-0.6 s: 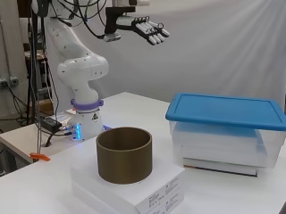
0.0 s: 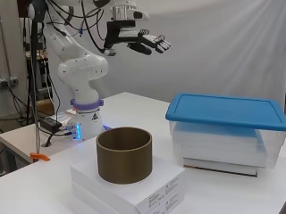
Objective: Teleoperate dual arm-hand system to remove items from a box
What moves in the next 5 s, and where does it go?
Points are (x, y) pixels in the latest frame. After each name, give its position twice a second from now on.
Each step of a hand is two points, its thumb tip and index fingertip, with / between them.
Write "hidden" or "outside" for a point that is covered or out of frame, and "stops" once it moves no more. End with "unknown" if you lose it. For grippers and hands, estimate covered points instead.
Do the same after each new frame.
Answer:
blue plastic lid: (227, 111) (227, 111) (227, 111) (228, 111) (231, 113) (251, 96) (270, 108) (274, 111) (283, 105) hidden hidden
red and white snack packet: hidden hidden hidden hidden hidden (231, 117) (231, 117) (231, 117) (240, 119) (243, 119) (243, 119)
five-fingered robot hand: (150, 53)/(170, 46) (153, 75)/(176, 67) (157, 97)/(181, 87) (163, 111)/(190, 102) (174, 111)/(202, 108) (195, 72)/(214, 69) (215, 53)/(242, 55) (201, 83)/(216, 89) (228, 94)/(249, 104) (227, 96)/(250, 111) (230, 102)/(254, 116)

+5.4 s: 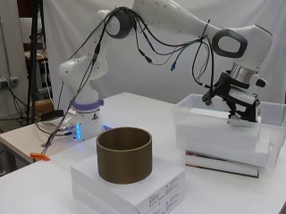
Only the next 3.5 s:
red and white snack packet: (242, 120) (223, 98) (218, 108) (211, 91) (204, 65) (183, 75) (159, 95) (127, 113)
five-fingered robot hand: (239, 116)/(252, 119) (220, 93)/(232, 95) (217, 102)/(227, 107) (210, 85)/(220, 90) (201, 59)/(212, 63) (181, 71)/(191, 74) (157, 91)/(167, 95) (126, 111)/(136, 112)

